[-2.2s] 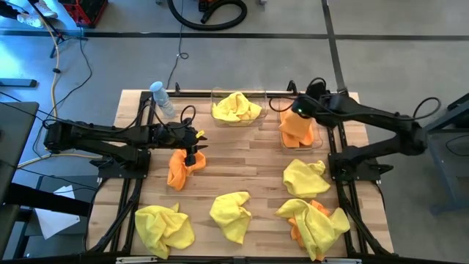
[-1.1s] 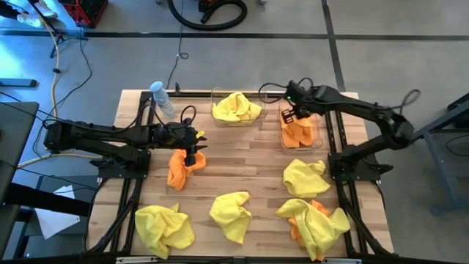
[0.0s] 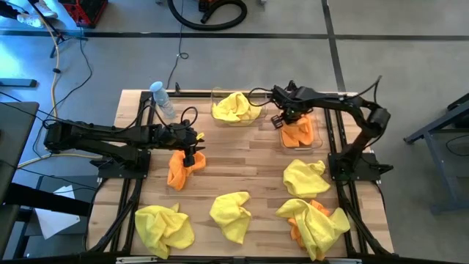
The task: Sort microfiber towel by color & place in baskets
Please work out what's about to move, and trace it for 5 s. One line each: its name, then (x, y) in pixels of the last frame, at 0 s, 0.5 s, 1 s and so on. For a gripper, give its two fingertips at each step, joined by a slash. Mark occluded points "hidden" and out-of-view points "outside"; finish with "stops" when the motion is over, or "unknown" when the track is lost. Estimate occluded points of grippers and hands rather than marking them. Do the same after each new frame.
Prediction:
robot's left gripper: (204, 142)/(205, 147) (204, 142)/(204, 147) (206, 140)/(207, 146) (206, 140)/(207, 146) (205, 136)/(207, 142) (206, 139)/(207, 144) (205, 144)/(206, 150) (189, 172)/(191, 177) (177, 206)/(179, 211) (178, 219)/(178, 220) (179, 209)/(179, 209)
robot's right gripper: (289, 120)/(290, 120) (294, 124)/(301, 121) (292, 118)/(298, 116) (292, 122)/(298, 120) (299, 118)/(306, 116) (292, 142)/(295, 138) (287, 153)/(290, 148) stops

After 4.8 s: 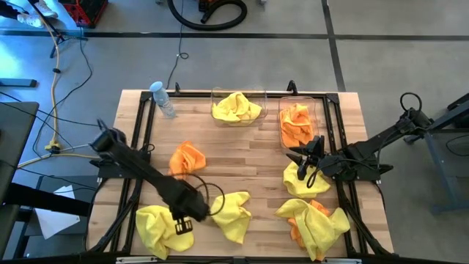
yellow microfiber towel: (163, 230) (163, 230) (160, 230) (159, 229) (177, 202) (213, 136) (239, 97) (246, 98) (244, 104) stops
robot's left gripper: (179, 213)/(179, 213) (183, 215)/(184, 217) (172, 226)/(176, 232) (167, 225)/(167, 225) (182, 192)/(182, 192) (210, 129)/(210, 129) (237, 76)/(237, 76) (244, 90)/(244, 90) (247, 107)/(247, 107) (245, 102)/(249, 106) (248, 93)/(253, 97)

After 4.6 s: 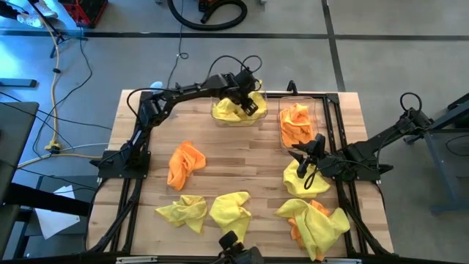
orange microfiber towel: (185, 164) (185, 164) (185, 164) (185, 164) (185, 164) (185, 164) (185, 164) (185, 163) (186, 161) (216, 154) (265, 144)
robot's left gripper: (245, 100)/(249, 105) (248, 96)/(253, 100) (244, 100)/(249, 104) (242, 109)/(245, 115) (213, 136)/(217, 141) (189, 151)/(194, 156) (188, 144)/(192, 150) (186, 141)/(188, 147) (193, 151)/(193, 151) (228, 134)/(228, 134) (262, 128)/(262, 128)
robot's right gripper: (288, 151)/(291, 145) (288, 151)/(292, 145) (289, 151)/(292, 146) (289, 152)/(292, 147) (289, 153)/(293, 148) (289, 153)/(292, 148) (289, 153)/(292, 148) (289, 151)/(292, 147) (289, 151)/(292, 146) (285, 143)/(289, 137) (268, 140)/(272, 129)

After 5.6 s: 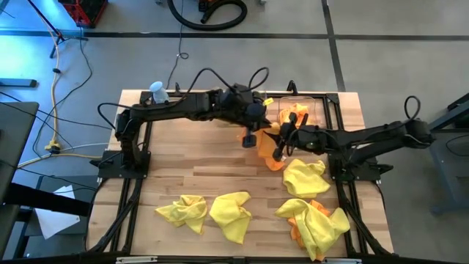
orange microfiber towel: (267, 144) (274, 135) (295, 117) (305, 112) (302, 118) (300, 123) (298, 127) stops
robot's left gripper: (271, 124)/(271, 125) (249, 126)/(249, 131) (226, 144)/(226, 148) (208, 141)/(209, 144) (207, 141)/(208, 144) (207, 139)/(208, 143) (203, 143)/(204, 146) stops
robot's right gripper: (264, 131)/(264, 131) (273, 125)/(273, 125) (298, 104)/(298, 104) (323, 84)/(323, 84) (307, 101)/(307, 101) (297, 113)/(297, 113) (295, 132)/(295, 132) (293, 134)/(296, 133) (298, 120)/(306, 119) (297, 127)/(298, 127) (294, 131)/(295, 131)

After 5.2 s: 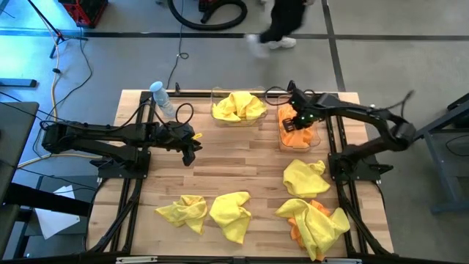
pale yellow microfiber towel: (185, 213) (185, 213) (185, 213) (185, 213) (185, 213) (185, 213) (185, 213) (185, 211) (192, 187) (228, 127) (240, 98)
robot's left gripper: (200, 145)/(201, 147) (200, 143)/(201, 146) (204, 139)/(205, 142) (204, 135)/(206, 139) (203, 135)/(206, 142) (196, 156)/(198, 164) (189, 188)/(188, 196) (188, 203)/(187, 207) (194, 169)/(194, 169) (218, 111)/(218, 111) (227, 81)/(227, 81)
robot's right gripper: (296, 127)/(296, 127) (308, 120)/(308, 120) (294, 129)/(294, 129) (288, 129)/(290, 128) (293, 124)/(298, 121) (301, 126)/(307, 124) (296, 133)/(301, 129) (296, 132)/(301, 128) (292, 144)/(296, 138) (284, 158)/(287, 152) (283, 158)/(286, 152)

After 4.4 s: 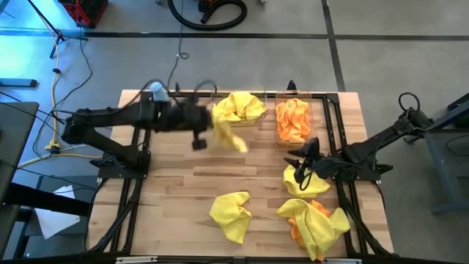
pale yellow microfiber towel: (226, 135) (239, 95) (245, 111) (245, 110) (245, 109) (243, 108) stops
robot's left gripper: (211, 124)/(211, 124) (227, 78)/(227, 78) (242, 103)/(242, 103) (239, 107)/(240, 108) (241, 96)/(245, 100) (243, 104)/(248, 106) (240, 106)/(244, 108) (241, 97)/(246, 99) (244, 109)/(249, 112) (240, 114)/(245, 116) (240, 112)/(245, 114)

